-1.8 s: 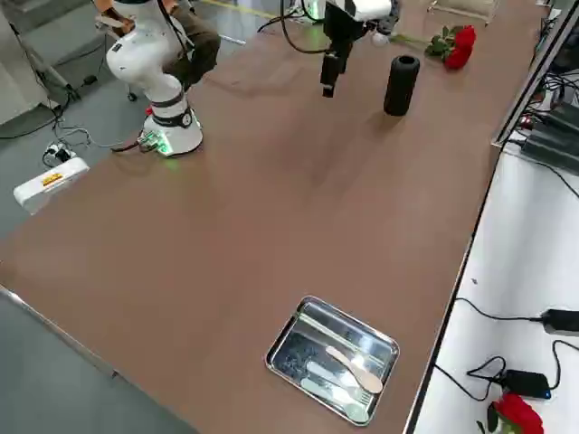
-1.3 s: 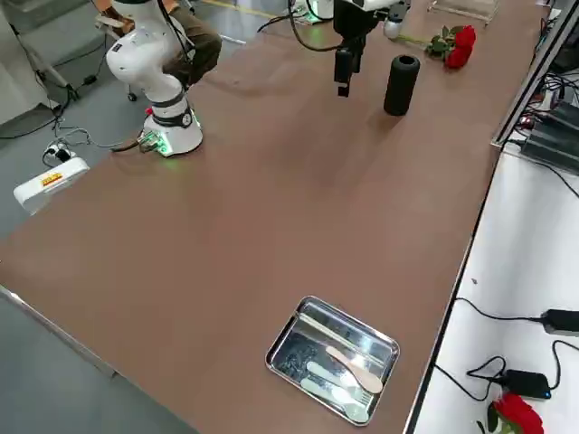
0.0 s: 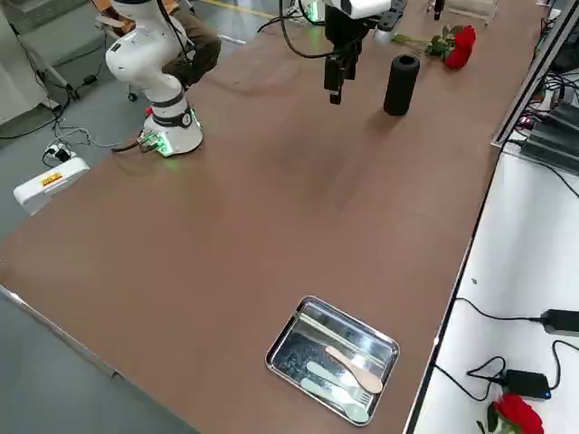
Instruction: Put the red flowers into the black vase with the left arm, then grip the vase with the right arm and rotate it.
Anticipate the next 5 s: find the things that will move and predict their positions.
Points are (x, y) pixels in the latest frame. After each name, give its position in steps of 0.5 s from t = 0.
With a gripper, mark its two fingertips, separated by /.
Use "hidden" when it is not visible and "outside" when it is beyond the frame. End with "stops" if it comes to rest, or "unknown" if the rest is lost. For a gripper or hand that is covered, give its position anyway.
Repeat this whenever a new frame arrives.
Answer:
red rose bouquet: (445, 46) (445, 46) (445, 46) (446, 45) (448, 42) (458, 29) (472, 5) hidden hidden (461, 0) (456, 0)
left gripper: (335, 102)/(349, 79) (335, 102)/(349, 79) (335, 102)/(349, 79) (337, 101)/(351, 77) (339, 98)/(352, 74) (332, 101)/(346, 77) (325, 106)/(340, 82) stops
right gripper: (436, 20)/(441, 6) (432, 31)/(436, 18) (428, 43)/(432, 29) (426, 49)/(429, 39) (428, 47)/(429, 42) (437, 37)/(439, 33) (451, 15)/(453, 11) outside outside outside outside

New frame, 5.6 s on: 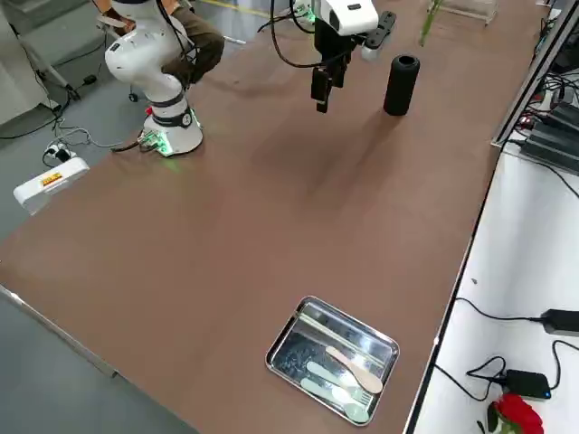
red rose bouquet: (448, 0) (443, 0) (438, 0) (432, 0) (432, 0) (432, 0) (430, 2) (426, 8) (422, 14) (419, 20) (415, 24)
right gripper: outside outside outside (429, 3)/(427, 0) (428, 3)/(427, 0) (428, 4)/(426, 0) (426, 10)/(425, 5) (422, 22)/(421, 18) (419, 35)/(417, 30) (415, 43)/(413, 39) (412, 48)/(410, 43)

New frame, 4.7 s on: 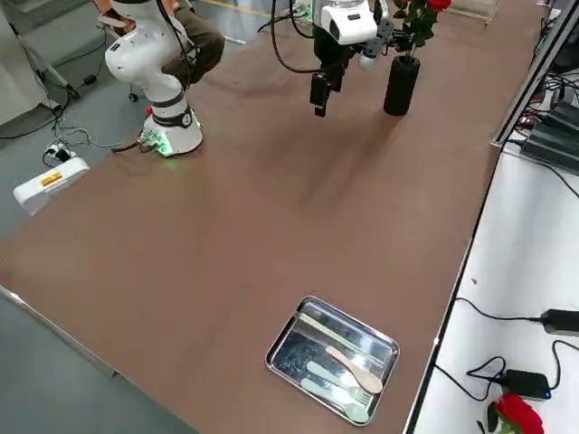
red rose bouquet: (417, 22) (413, 26) (411, 29) (409, 32) stops
right gripper: (413, 45)/(412, 41) (411, 50)/(409, 45) (409, 53)/(407, 48) (408, 55)/(407, 50) (407, 56)/(405, 48) (404, 55)/(400, 42) (391, 47)/(388, 33) (378, 39)/(375, 24) outside outside outside

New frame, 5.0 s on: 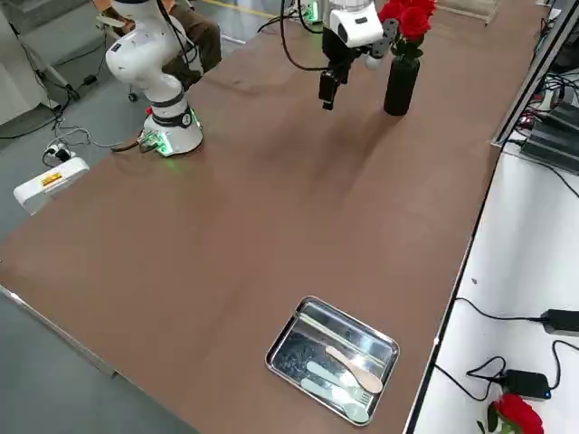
red rose bouquet: (407, 35) (407, 35) (407, 35) (409, 34) (412, 32) (414, 31) (417, 30) (420, 29) (422, 29) (418, 30) (403, 32)
black cylindrical vase: (401, 86) (401, 86) (401, 86) (401, 86) (401, 86) (402, 83) (403, 79) (404, 74) (403, 71) (400, 73) (397, 81)
left gripper: (327, 108)/(343, 84) (355, 105)/(370, 85) (383, 102)/(398, 85) (387, 95)/(404, 80) (391, 88)/(409, 74) (393, 83)/(412, 71) (394, 80)/(413, 69) (395, 77)/(413, 68) (394, 74)/(413, 68) (391, 72)/(413, 70) (388, 72)/(410, 72)

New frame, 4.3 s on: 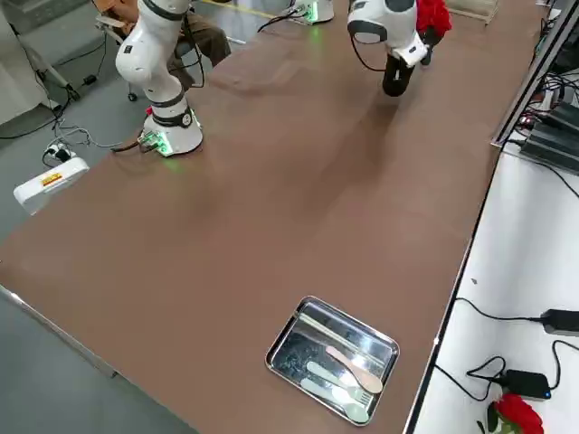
red rose bouquet: (423, 29) (409, 31) (395, 33) (383, 35) (383, 40) (384, 43) (386, 45) (388, 47) stops
black cylindrical vase: (402, 71) (398, 78) (395, 85) (392, 92) (391, 97) (391, 99) stops
left gripper: (393, 72)/(413, 69) (389, 72)/(411, 71) (386, 72)/(409, 74) (384, 72)/(408, 77) (384, 73)/(410, 81) (385, 75)/(411, 84) (385, 77)/(410, 86) (385, 79)/(409, 88) (388, 78)/(412, 89) (393, 75)/(416, 89) (372, 90)/(391, 82)

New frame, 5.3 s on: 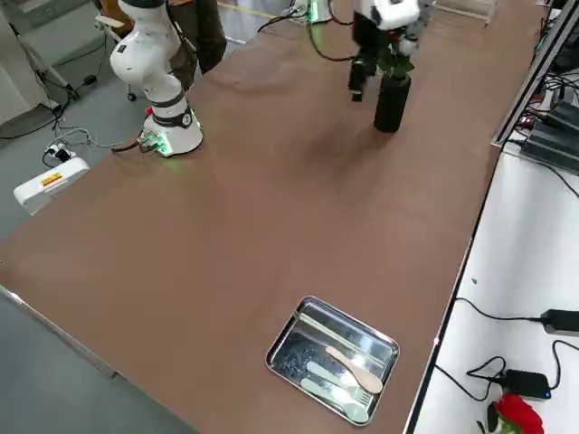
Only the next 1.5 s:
left gripper: (356, 100)/(372, 78) (342, 96)/(359, 74) (327, 92)/(347, 71) (312, 88)/(334, 67)

